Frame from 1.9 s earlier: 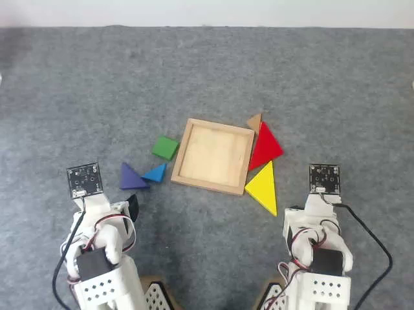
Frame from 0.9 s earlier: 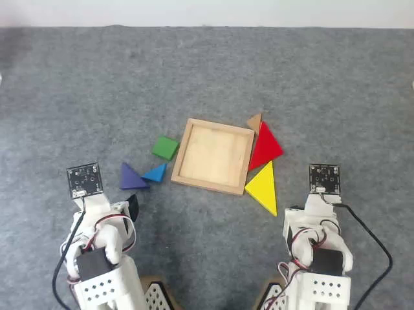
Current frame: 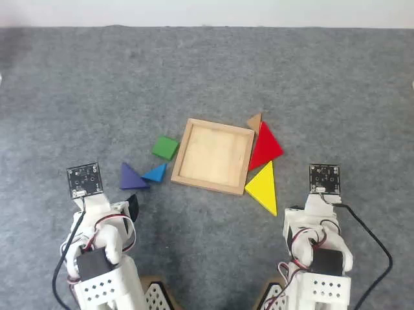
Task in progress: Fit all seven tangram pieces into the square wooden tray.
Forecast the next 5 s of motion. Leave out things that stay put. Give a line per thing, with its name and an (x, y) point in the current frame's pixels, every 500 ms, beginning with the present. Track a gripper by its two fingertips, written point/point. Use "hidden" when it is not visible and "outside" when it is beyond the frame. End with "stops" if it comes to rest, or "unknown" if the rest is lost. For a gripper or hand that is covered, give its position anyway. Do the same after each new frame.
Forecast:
left gripper: (103, 209)/(135, 194) (103, 209)/(135, 194) (103, 209)/(135, 194) (129, 204)/(164, 197) (147, 202)/(182, 202) (146, 201)/(181, 202) (138, 200)/(173, 199) stops
right gripper: (292, 207)/(298, 207) (292, 207)/(298, 207) (292, 205)/(298, 204) (292, 205)/(298, 204) (296, 209)/(302, 206) (299, 199)/(305, 194) (272, 146)/(287, 145) (261, 133)/(283, 134) (253, 139)/(278, 141) (257, 146)/(277, 148) (257, 150)/(271, 152)

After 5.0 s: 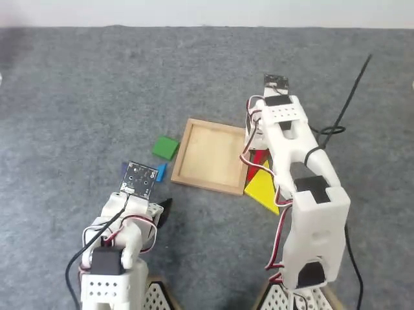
large red triangle: (262, 154) (261, 152) (254, 148) (246, 145) (226, 143) (202, 147) (196, 155) (208, 157) (209, 159) (201, 159) (193, 160)
left gripper: (138, 200)/(172, 198) (138, 200)/(172, 198) (137, 200)/(171, 198) (136, 200)/(170, 198) (113, 201)/(144, 190) (92, 201)/(118, 182) (93, 201)/(120, 183) (93, 201)/(120, 183) (93, 201)/(121, 183) (95, 201)/(122, 184) (96, 201)/(124, 184)
right gripper: (257, 150)/(271, 152) (256, 147)/(267, 148) (249, 143)/(259, 143) (242, 140)/(251, 138) (222, 138)/(231, 137) (198, 142)/(207, 141) (191, 149)/(203, 149) (201, 151)/(219, 151) (207, 151)/(226, 150) (208, 142)/(227, 139) (210, 134)/(227, 128)

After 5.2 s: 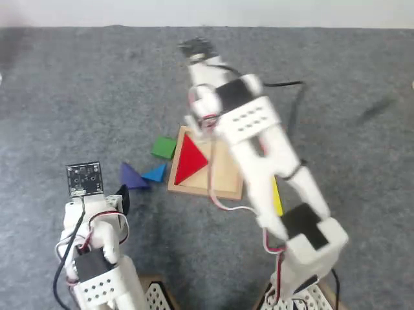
large yellow triangle: (267, 191) (267, 191) (267, 191) (267, 190) (266, 189) (265, 188) (266, 188) (267, 187) (265, 178) (263, 168) (261, 157)
right gripper: (211, 130)/(228, 124) (252, 168)/(268, 158) (259, 183)/(277, 177) (255, 182)/(276, 179) (251, 182)/(273, 179) (247, 182)/(270, 180) (249, 184)/(271, 182) (255, 183)/(270, 181) (256, 176)/(268, 174) (255, 168)/(267, 166) (254, 160)/(265, 157)

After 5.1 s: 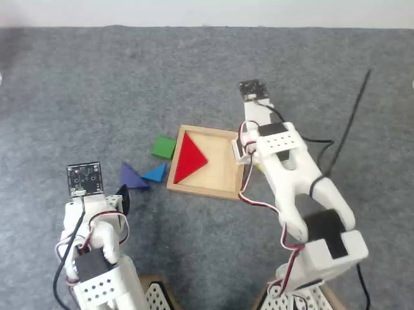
large yellow triangle: (260, 155) (259, 152) (258, 149) (258, 148) (257, 147) (243, 153) (229, 160) (226, 162) (226, 162) (221, 157) (214, 150)
orange parallelogram: hidden hidden (270, 134) (269, 133) (269, 133) (265, 132) hidden hidden (261, 134) hidden hidden
right gripper: (254, 158)/(265, 156) (259, 153)/(269, 151) (264, 148)/(272, 147) (267, 145)/(274, 145) (268, 144)/(274, 144) (252, 145)/(258, 144) (243, 147)/(249, 146) (243, 157)/(249, 155) (242, 172)/(248, 169) (240, 171)/(246, 167) (238, 158)/(244, 154)

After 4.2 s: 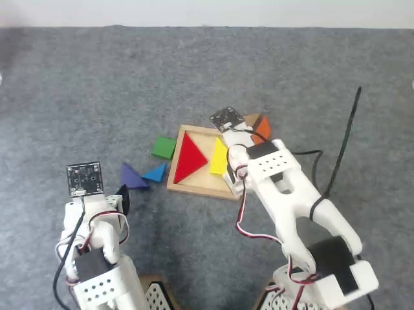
large yellow triangle: (226, 162) (219, 154) (211, 147) (208, 142) stops
right gripper: (242, 178)/(248, 175) (239, 165)/(245, 162) (237, 152)/(243, 149) (237, 149)/(243, 146) (242, 160)/(248, 157) (242, 162)/(248, 160) (246, 147)/(251, 145) (256, 127)/(263, 126) (257, 123)/(270, 123) (250, 127)/(271, 130) (251, 129)/(272, 135)

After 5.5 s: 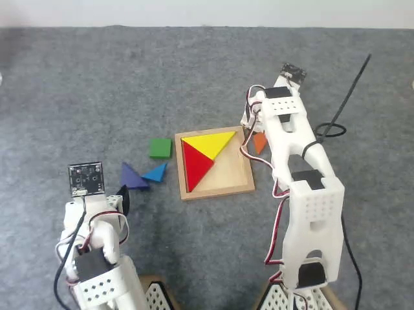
orange parallelogram: (263, 136) (266, 142) (257, 149) (235, 157) (232, 160) (230, 159) (226, 158) (244, 151) (261, 144) (275, 146) (281, 149)
right gripper: (256, 130)/(274, 138) (259, 139)/(273, 139) (248, 147)/(262, 142) (226, 155)/(242, 154) (222, 159)/(238, 157) (225, 162)/(234, 152) (228, 164)/(231, 151) (239, 152)/(249, 144) (249, 142)/(265, 138) (265, 147)/(282, 144) (271, 148)/(288, 145)

